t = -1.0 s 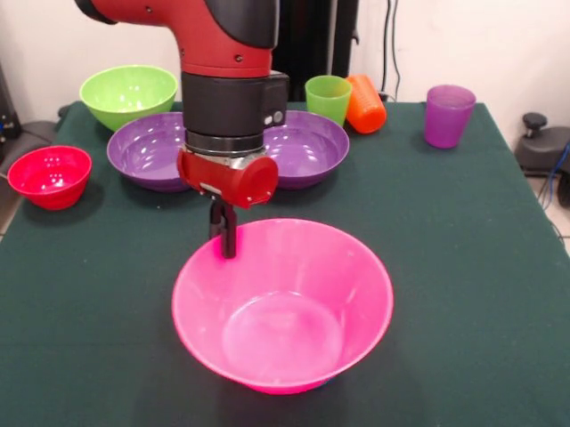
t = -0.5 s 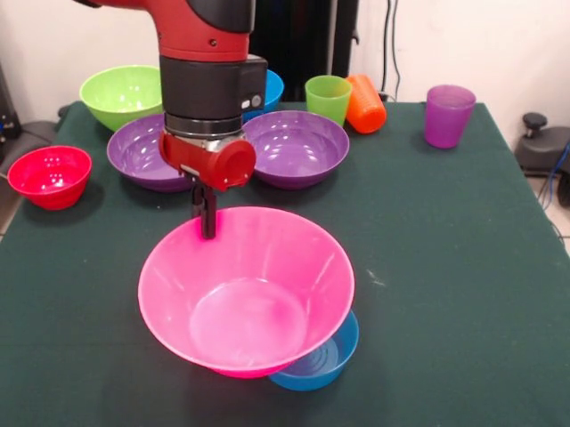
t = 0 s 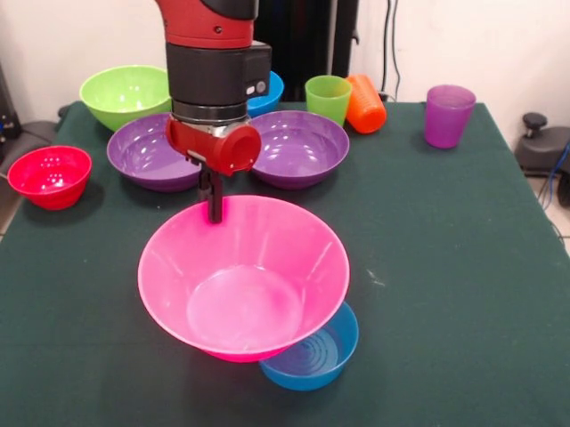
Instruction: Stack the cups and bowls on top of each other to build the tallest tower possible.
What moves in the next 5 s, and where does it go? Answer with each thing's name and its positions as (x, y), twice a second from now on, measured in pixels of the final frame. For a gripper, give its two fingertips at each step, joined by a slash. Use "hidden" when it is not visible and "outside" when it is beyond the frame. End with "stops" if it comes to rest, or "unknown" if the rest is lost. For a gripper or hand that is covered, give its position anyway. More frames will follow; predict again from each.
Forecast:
large pink bowl: (243, 278) (243, 276) (256, 280) (284, 290) (298, 294) (261, 283) (197, 275) (222, 271) (261, 260) (287, 229) (280, 205)
translucent blue bowl: (307, 342) (307, 342) (307, 342) (305, 343) (303, 342) (292, 334) (267, 329) (304, 375) (324, 399) stops
gripper: (210, 219)/(210, 219) (215, 217)/(215, 217) (225, 221)/(225, 221) (261, 227)/(261, 227) (266, 233)/(266, 233) (220, 226)/(220, 226) (182, 214)/(182, 214) (209, 209)/(209, 209) (243, 207)/(243, 207) (258, 172)/(258, 172) (237, 133)/(237, 133)

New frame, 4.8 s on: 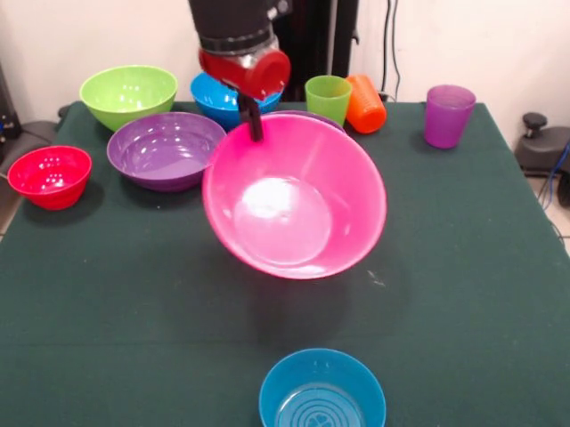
large pink bowl: (294, 196) (260, 218) (266, 266) (285, 296) (269, 262) (189, 186) (123, 186) (94, 196) (85, 200) (78, 197) (76, 193)
translucent blue bowl: (322, 399) (322, 399) (327, 406) (336, 424) stops
small red bowl: (50, 177) (50, 177) (50, 177) (50, 177) (50, 177) (50, 177) (39, 178) (16, 193) (1, 222) hidden hidden
shallow purple bowl: (167, 151) (167, 151) (167, 151) (167, 151) (167, 151) (167, 151) (167, 148) (176, 143) (193, 142) (190, 145) (183, 151)
gripper: (255, 142)/(255, 142) (214, 157)/(214, 157) (208, 201)/(208, 201) (233, 228)/(233, 228) (233, 201)/(233, 201) (165, 122)/(165, 122) (95, 136)/(95, 136) (64, 166)/(64, 166) (51, 175)/(49, 173) (62, 197)/(52, 184) (61, 199)/(51, 186)

